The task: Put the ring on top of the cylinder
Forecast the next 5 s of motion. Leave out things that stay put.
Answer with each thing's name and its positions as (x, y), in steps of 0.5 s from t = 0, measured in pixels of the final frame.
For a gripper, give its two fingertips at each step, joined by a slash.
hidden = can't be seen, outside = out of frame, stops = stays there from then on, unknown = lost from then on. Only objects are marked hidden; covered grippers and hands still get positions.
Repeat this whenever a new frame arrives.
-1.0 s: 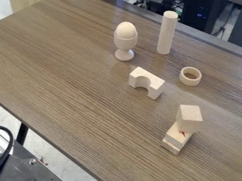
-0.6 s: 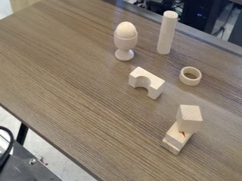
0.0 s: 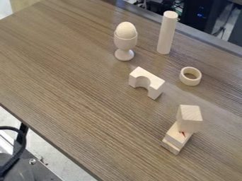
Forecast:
wooden ring: (191, 76) (191, 76) (191, 76) (191, 76) (191, 76) (191, 76) (191, 72) (192, 68) (194, 63) (202, 42) (213, 11)
black robot gripper: outside (195, 42)/(228, 47) (189, 57)/(222, 63) (180, 58)/(208, 69) (179, 61)/(206, 73) (177, 66)/(202, 78) (179, 64)/(202, 76) (181, 60)/(204, 71) (184, 56)/(205, 66) (193, 36)/(214, 46) (202, 6)/(224, 14)

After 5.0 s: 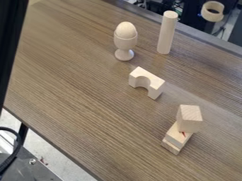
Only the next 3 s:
wooden ring: (213, 11) (216, 0) hidden (185, 1) (181, 5) (175, 10) (172, 12)
black robot gripper: (202, 6)/(224, 14) outside outside (174, 0)/(197, 1) (170, 2)/(192, 6) (165, 5)/(186, 11) (162, 6)/(183, 15)

